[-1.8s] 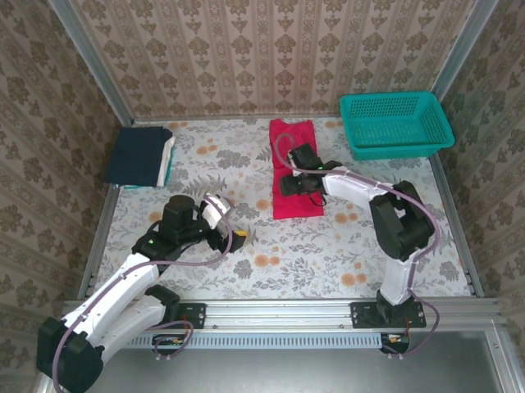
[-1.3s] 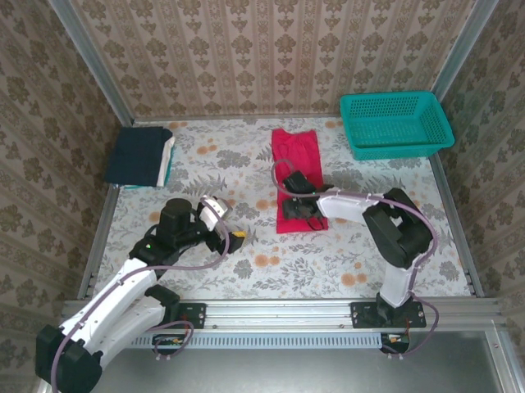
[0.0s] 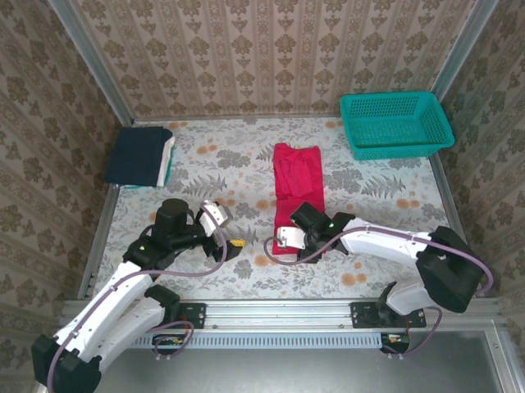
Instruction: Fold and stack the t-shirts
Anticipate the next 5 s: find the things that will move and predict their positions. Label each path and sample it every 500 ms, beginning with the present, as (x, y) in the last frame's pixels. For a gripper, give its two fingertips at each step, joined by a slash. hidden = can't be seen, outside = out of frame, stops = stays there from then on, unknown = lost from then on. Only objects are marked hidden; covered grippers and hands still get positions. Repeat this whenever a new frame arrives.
red t-shirt: (299, 200) (299, 201) (299, 204) (300, 210) (301, 213) (301, 215) (302, 216) (302, 205) (301, 201) (302, 197) (301, 194)
robot's left gripper: (229, 214)/(243, 241) (227, 213)/(243, 239) (224, 205)/(243, 228) (225, 198)/(249, 200) (263, 195)/(274, 191) (275, 195)/(279, 193) (278, 196)/(278, 196) stops
robot's right gripper: (301, 255)/(302, 237) (297, 255)/(297, 244) (297, 248)/(297, 248) (303, 256)/(303, 256) (303, 257)/(303, 256) (305, 257)/(305, 257) (305, 261)/(305, 261) (304, 219)/(304, 219) (305, 183)/(305, 183) (305, 174)/(305, 174) (304, 171)/(304, 171)

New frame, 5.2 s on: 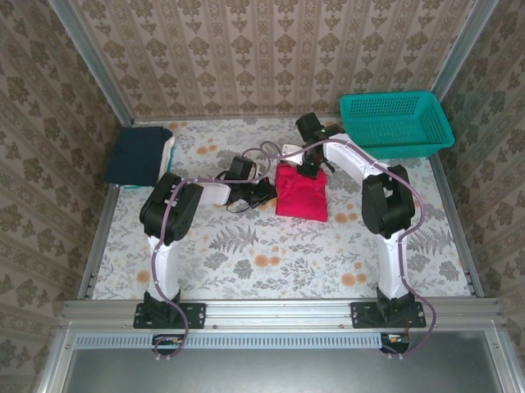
red t-shirt: (301, 192) (301, 192) (299, 193) (294, 193) (286, 194) (269, 194) (269, 194) (268, 193) (266, 192) (251, 191) (215, 173)
robot's left gripper: (278, 197)/(278, 197) (277, 197)/(277, 197) (261, 193)/(274, 188) (285, 190)/(285, 190) (266, 194)/(266, 194) (239, 189)/(250, 186) (244, 205)/(258, 200) (247, 203)/(259, 198) (260, 196)/(260, 196) (244, 194)/(244, 194) (204, 174)/(205, 174)
robot's right gripper: (303, 171)/(303, 170) (301, 164)/(320, 146) (320, 169)/(332, 171) (316, 176)/(320, 177) (303, 176)/(307, 177) (285, 173)/(303, 177) (277, 190)/(291, 192) (272, 191)/(281, 193) (269, 191)/(276, 193) (268, 189)/(290, 188) (238, 201)/(258, 187)

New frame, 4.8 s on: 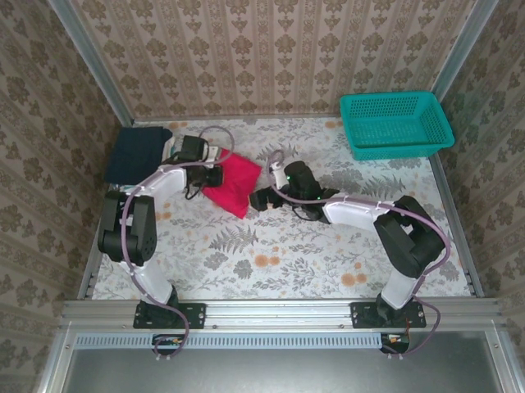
red t-shirt: (232, 182) (188, 159) (186, 143) (156, 127) (145, 133) (141, 144) (138, 151) (137, 151) stops
robot's left gripper: (219, 179)/(220, 179) (181, 158)/(181, 158) (177, 139)/(177, 139) (149, 115)/(149, 115) (133, 133)/(134, 133) (127, 141)/(127, 141) (118, 156)/(133, 151) (97, 148)/(122, 138) (126, 148)/(149, 142) (118, 158)/(140, 147) (127, 152)/(151, 143)
robot's right gripper: (251, 196)/(273, 186) (231, 199)/(251, 182) (231, 200)/(252, 184) (232, 200)/(252, 184) (232, 202)/(253, 186) (233, 203)/(254, 188) (234, 206)/(255, 191) (234, 208)/(254, 194) stops

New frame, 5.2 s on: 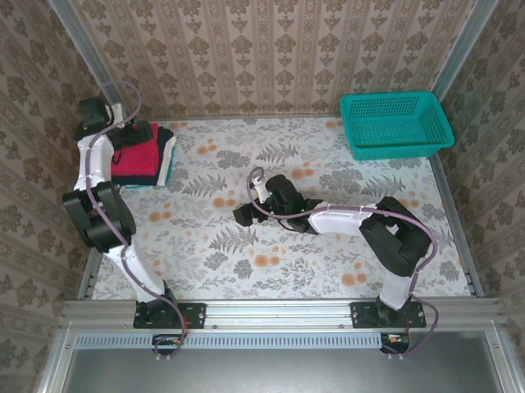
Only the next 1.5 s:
robot's left gripper: (122, 142)/(148, 133) (155, 175)/(184, 172) (157, 202)/(187, 202) (164, 189)/(191, 190)
robot's right gripper: (235, 211)/(256, 197) (273, 187)/(299, 176) (347, 190)/(379, 187) (354, 185)/(383, 185)

